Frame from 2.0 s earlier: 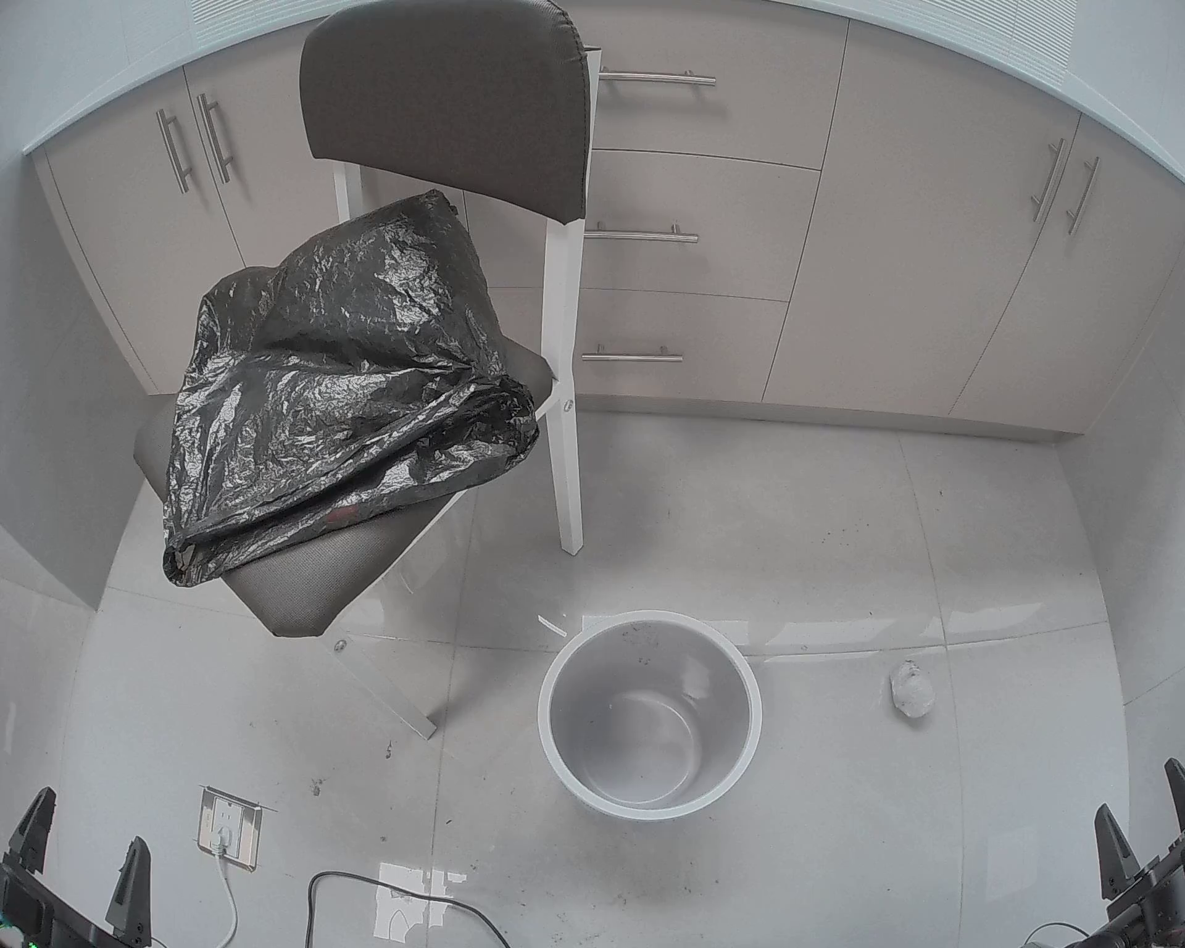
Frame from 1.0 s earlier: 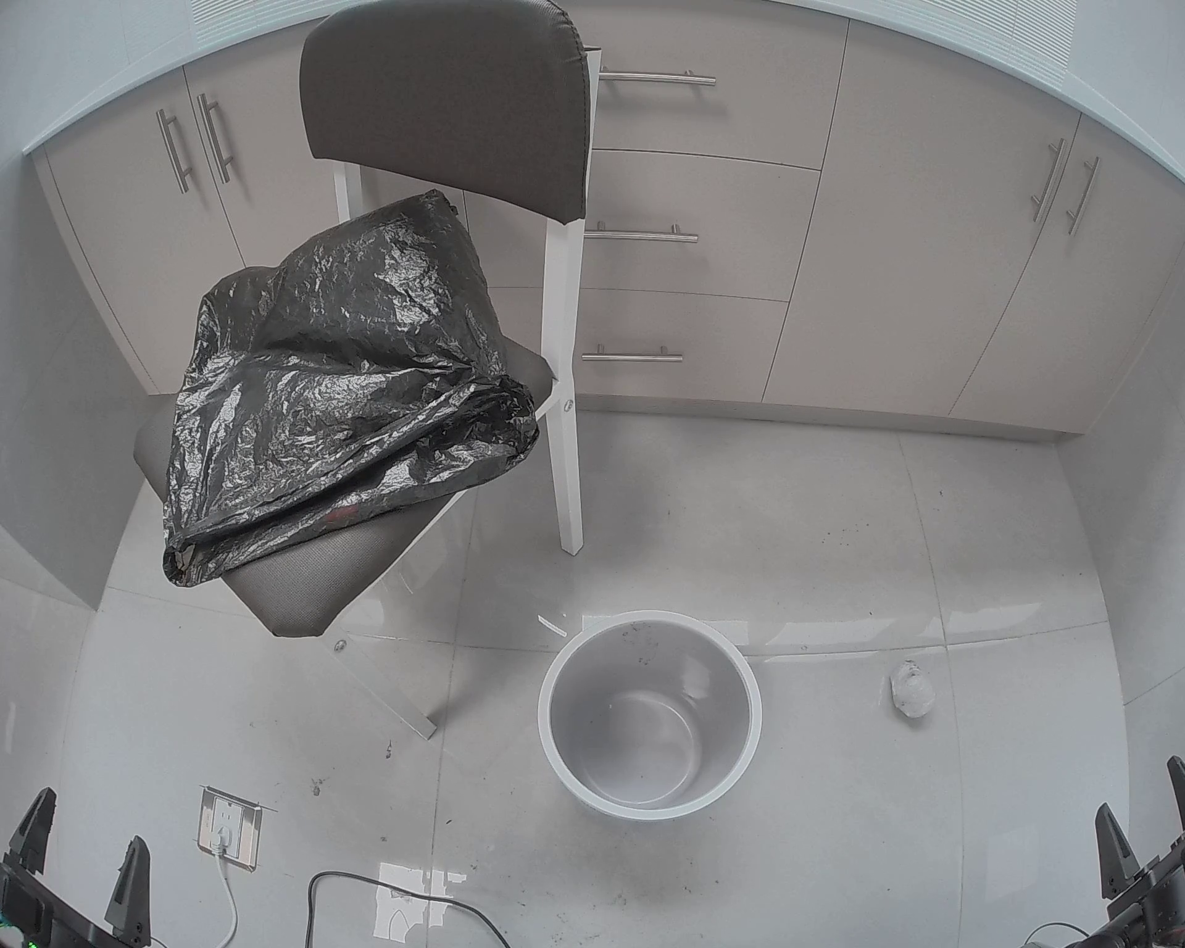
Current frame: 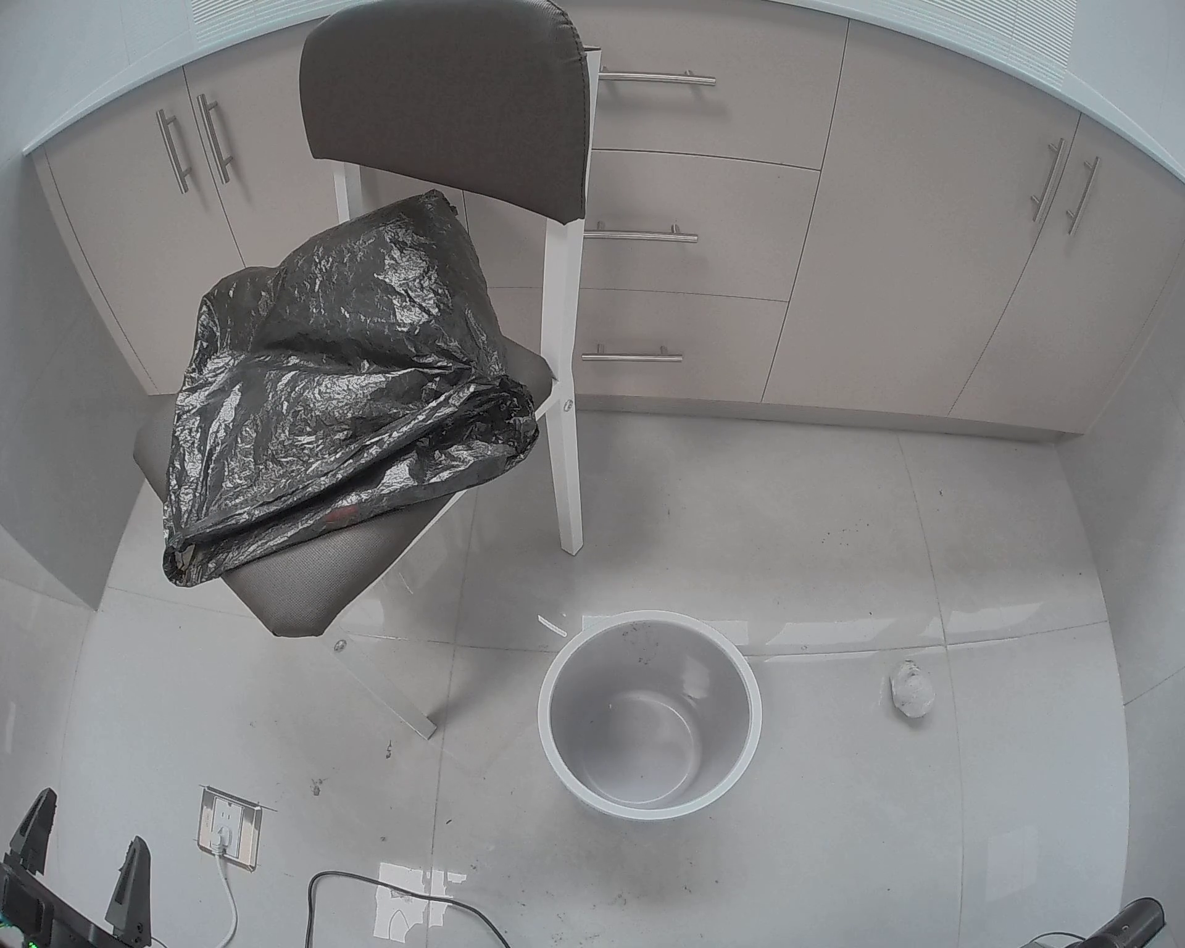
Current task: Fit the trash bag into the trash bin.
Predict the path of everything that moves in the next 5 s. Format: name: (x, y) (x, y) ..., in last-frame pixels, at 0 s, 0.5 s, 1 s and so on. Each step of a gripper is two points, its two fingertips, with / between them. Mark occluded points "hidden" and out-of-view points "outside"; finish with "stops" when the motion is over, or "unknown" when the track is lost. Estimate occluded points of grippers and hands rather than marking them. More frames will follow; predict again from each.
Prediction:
robot's left gripper: (52, 795)/(137, 840) outside/(51, 772) (56, 620)/(130, 630) (111, 557)/(197, 562) (103, 557)/(186, 572) (108, 564)/(189, 586) (107, 544)/(186, 563) (112, 529)/(190, 542) (113, 522)/(190, 522) (121, 527)/(196, 520) (162, 516)/(166, 516)
robot's right gripper: outside outside (1072, 411)/(1114, 448) (1000, 454)/(1053, 486) (953, 505)/(1010, 529) (944, 518)/(1003, 539) (947, 511)/(1004, 534) stops

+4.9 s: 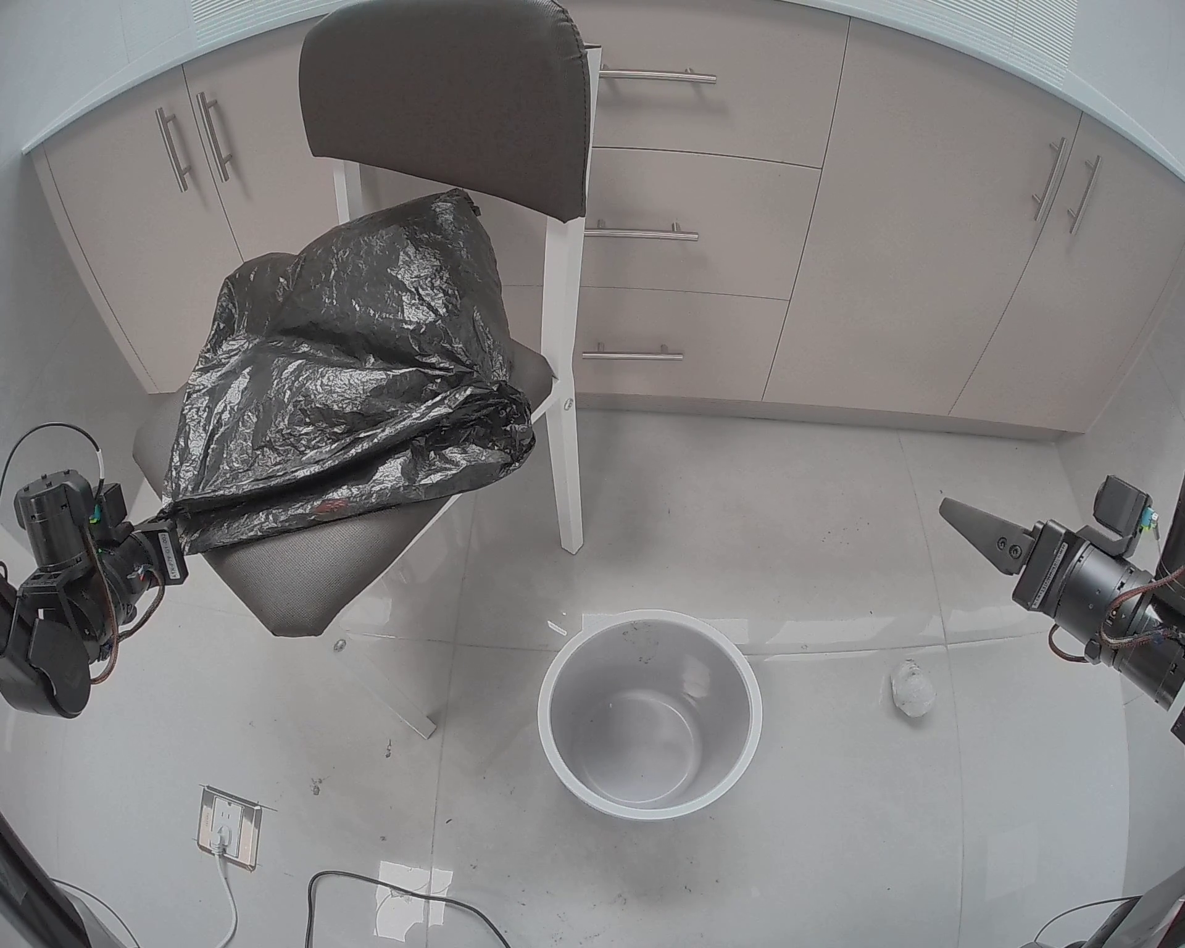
black trash bag: (350, 380) (368, 374) (382, 380) (384, 399) (385, 500) (445, 561) (520, 607) (531, 606) (530, 607) (524, 609) (516, 606)
robot's left gripper: (156, 523)/(168, 521) (165, 493)/(168, 492) (210, 497)/(211, 493) (240, 509)/(239, 504) (259, 605)/(256, 601) (357, 709)/(353, 707) (453, 685)/(451, 684) (472, 641)/(470, 639) (478, 656)/(477, 653) (476, 661)/(475, 659) (477, 666)/(475, 664)
robot's right gripper: (951, 504)/(1006, 526) (952, 513)/(1008, 533) (952, 513)/(1008, 533) (941, 533)/(998, 549) (916, 568)/(973, 575) (844, 669)/(894, 657) (739, 750)/(813, 714) (682, 818)/(765, 764) (675, 783)/(764, 749) (655, 784)/(745, 757) (646, 756)/(739, 734)

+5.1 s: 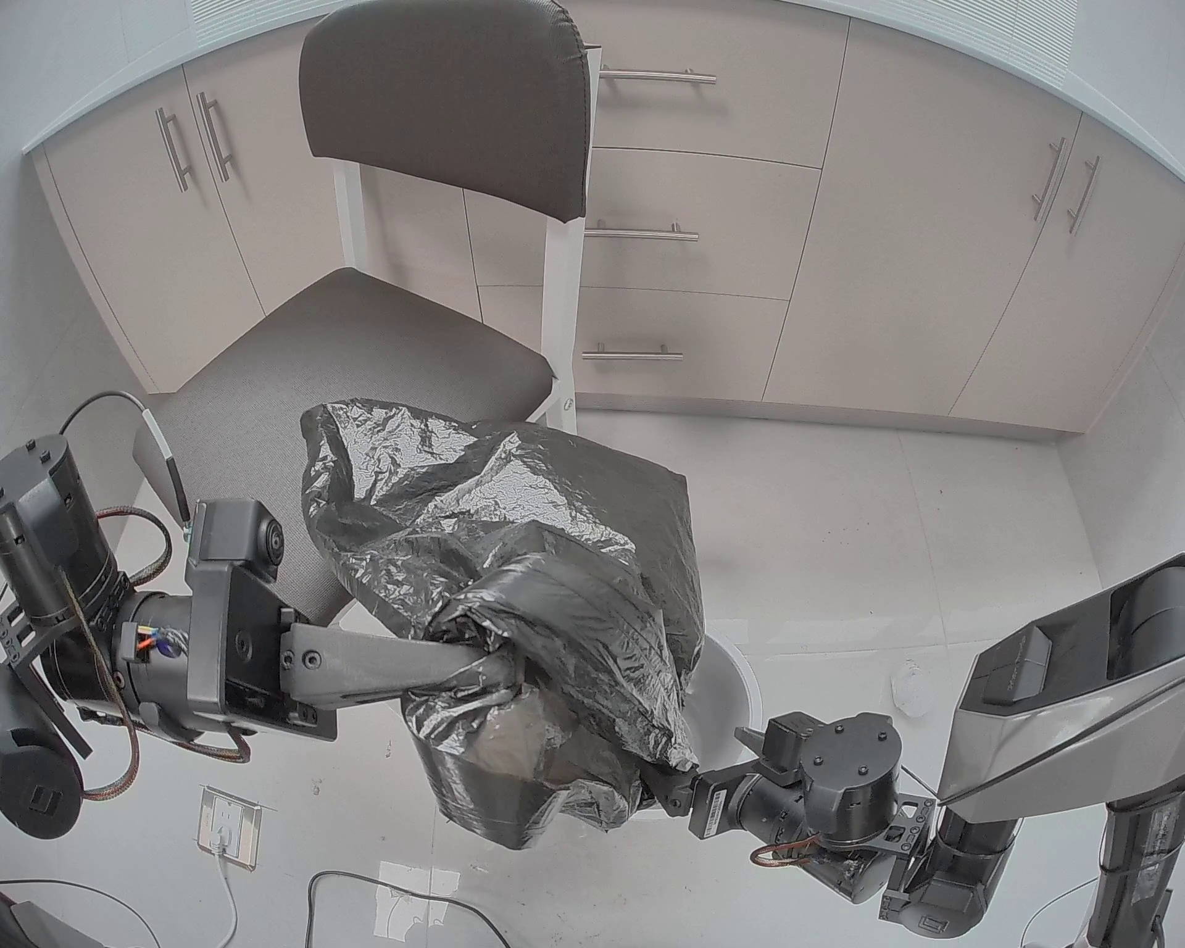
black trash bag: (515, 605) (518, 609) (524, 621) (546, 635) (604, 657) (694, 680) (737, 704) (715, 707) (705, 681) (685, 668) (659, 684)
robot's left gripper: (477, 667)/(475, 665) (475, 667)/(473, 665) (476, 674)/(474, 672) (476, 675)/(474, 673) (489, 696)/(488, 694) (558, 763)/(558, 762) (586, 794)/(587, 794) (595, 771)/(596, 769) (597, 754)/(597, 753) (585, 737)/(586, 736) (557, 742)/(558, 740)
robot's right gripper: (647, 752)/(740, 730) (645, 749)/(736, 727) (697, 740)/(701, 739) (722, 739)/(726, 737) (824, 695)/(826, 693) (865, 726)/(864, 723) (863, 706)/(862, 704) (797, 698)/(798, 697) (773, 628)/(775, 629) (718, 614)/(721, 615) (644, 632)/(648, 633)

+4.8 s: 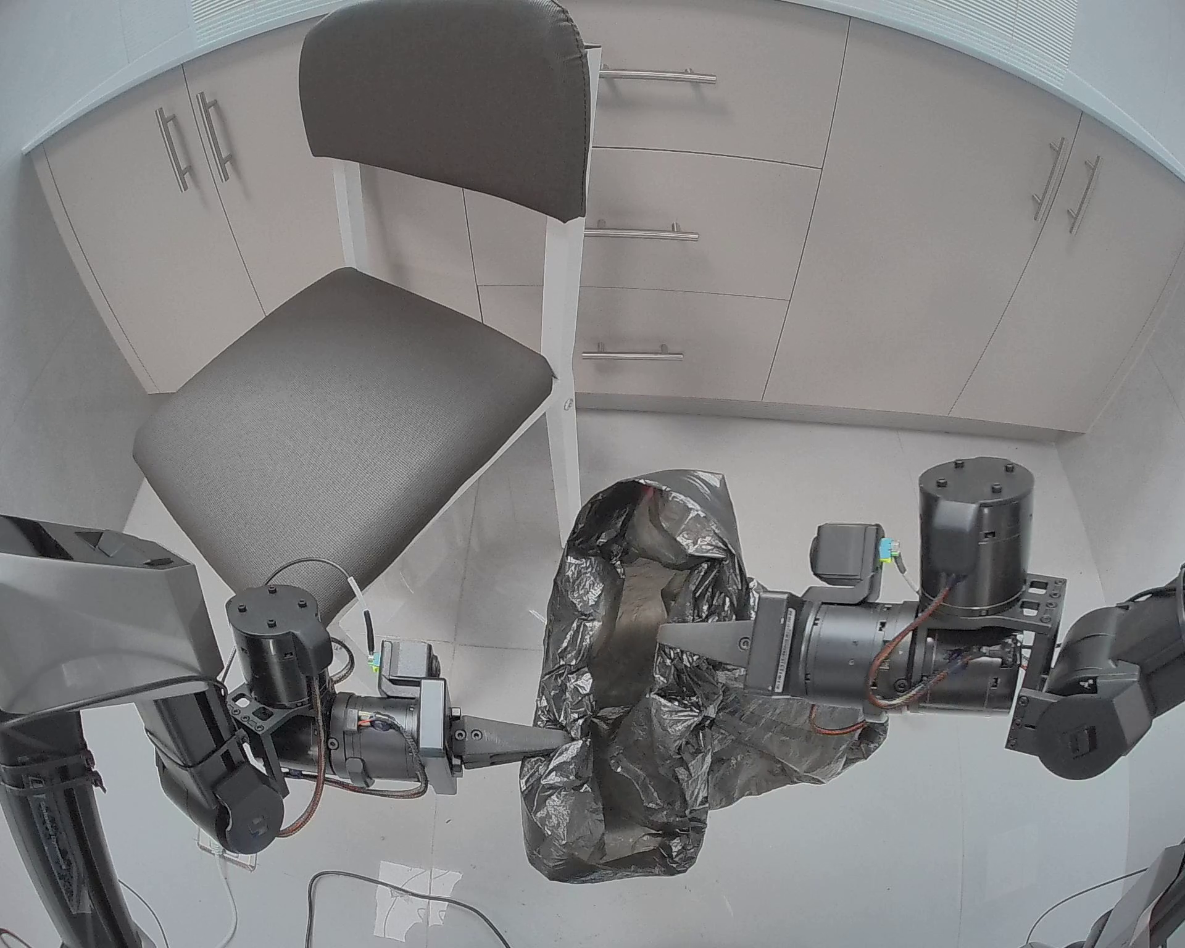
black trash bag: (667, 685) (648, 681) (626, 684) (614, 699) (611, 722) (607, 744) (607, 746) (609, 746) (609, 746) (604, 750) (599, 750)
robot's left gripper: (567, 743)/(567, 741) (535, 715)/(537, 714) (497, 696)/(498, 695) (481, 702)/(483, 701) (475, 713)/(477, 711) (476, 719)/(478, 718) stops
robot's right gripper: (667, 631)/(670, 631) (625, 632)/(629, 632) (600, 626)/(604, 626) (563, 623)/(568, 622) (579, 730)/(584, 728) (657, 777)/(661, 776) (623, 821)/(701, 786) (717, 855)/(801, 805) (766, 782)/(847, 739) (742, 772)/(818, 734) (727, 769)/(802, 733)

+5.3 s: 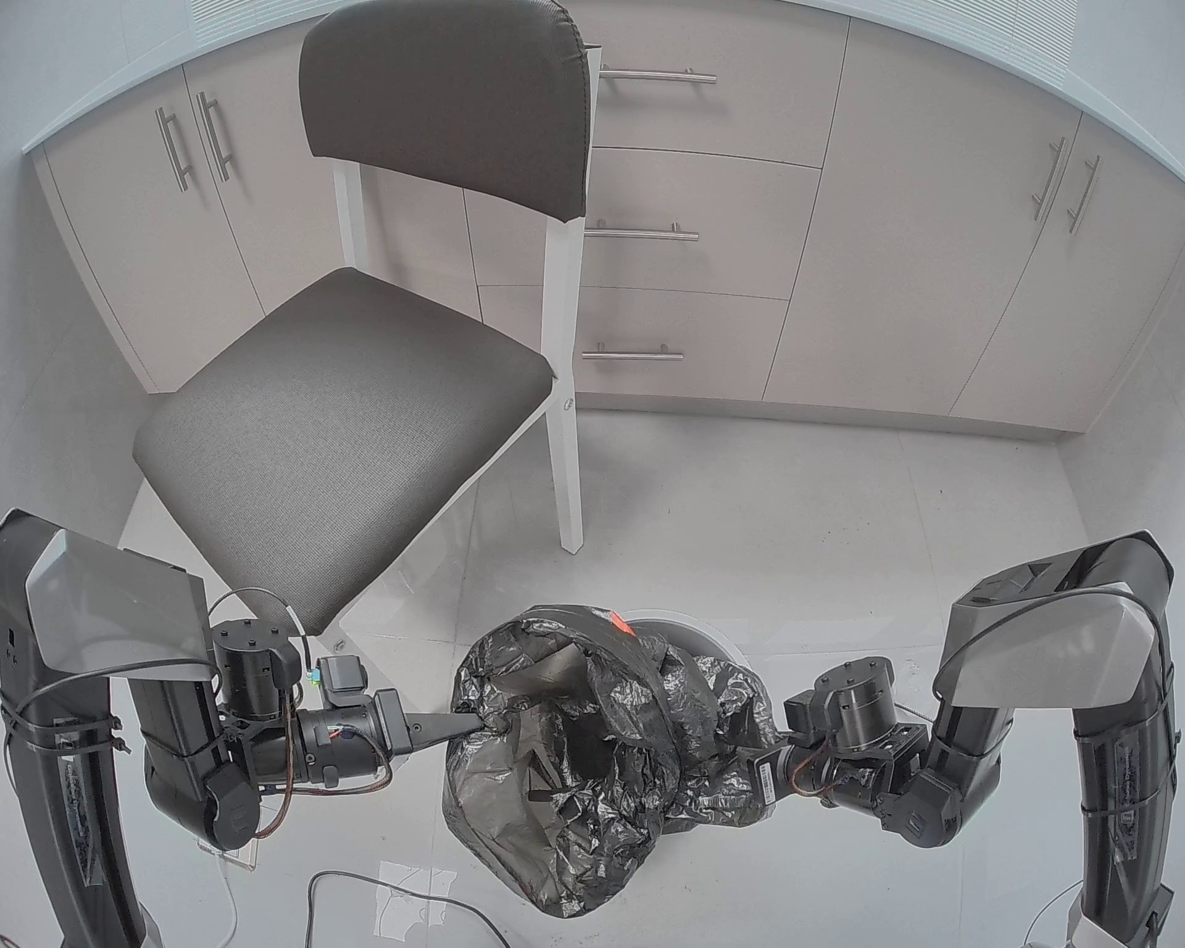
black trash bag: (596, 750) (594, 748) (583, 750) (579, 751) (578, 754) (578, 755) stops
robot's right gripper: (745, 749)/(772, 736) (738, 719)/(742, 717) (686, 677)/(690, 676) (659, 663)/(663, 662) (668, 670)/(671, 668) (637, 683)/(708, 657) (645, 695)/(725, 661) (665, 717)/(747, 675) (704, 706)/(713, 701) (690, 710)/(693, 708) (678, 736)/(681, 735)

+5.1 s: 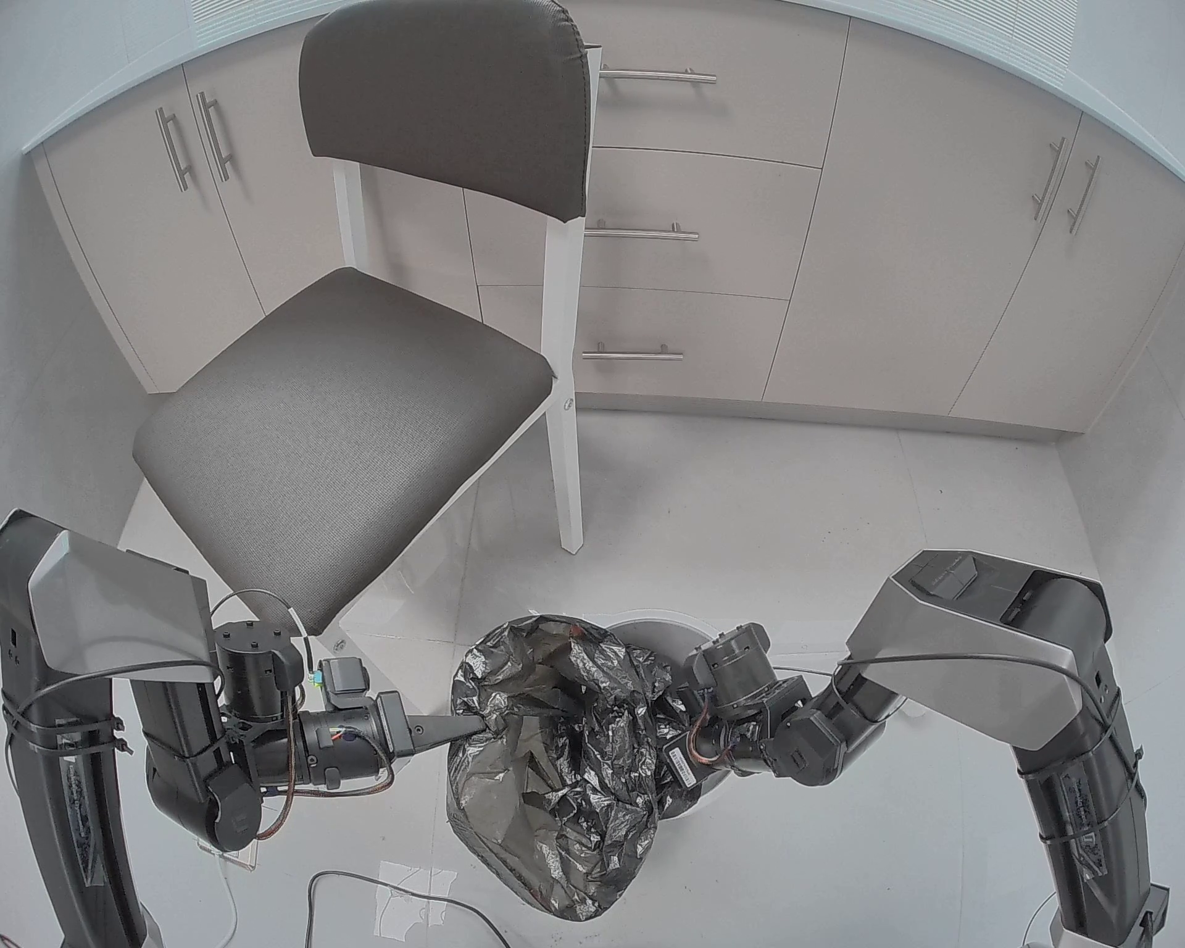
black trash bag: (568, 757) (568, 757) (568, 757) (568, 757) (567, 758) (567, 760) (568, 761) (586, 755) (611, 748) (644, 740) (655, 728)
robot's left gripper: (479, 726)/(481, 725) (479, 726)/(481, 725) (479, 726)/(481, 725) (479, 726)/(481, 725) (479, 726)/(481, 725) (480, 728)/(481, 726) (480, 732)/(481, 731) (478, 726)/(480, 725) (492, 702)/(494, 701) (537, 683)/(539, 682) (547, 678)/(550, 677)
robot's right gripper: (681, 738)/(684, 736) (685, 724)/(688, 722) (682, 728)/(688, 724) (624, 752)/(700, 695) (601, 761)/(675, 706) (588, 757)/(660, 705) (625, 730)/(628, 728) (666, 744)/(670, 741) (730, 730)/(733, 727) (761, 719)/(764, 717) (779, 702)/(782, 700)

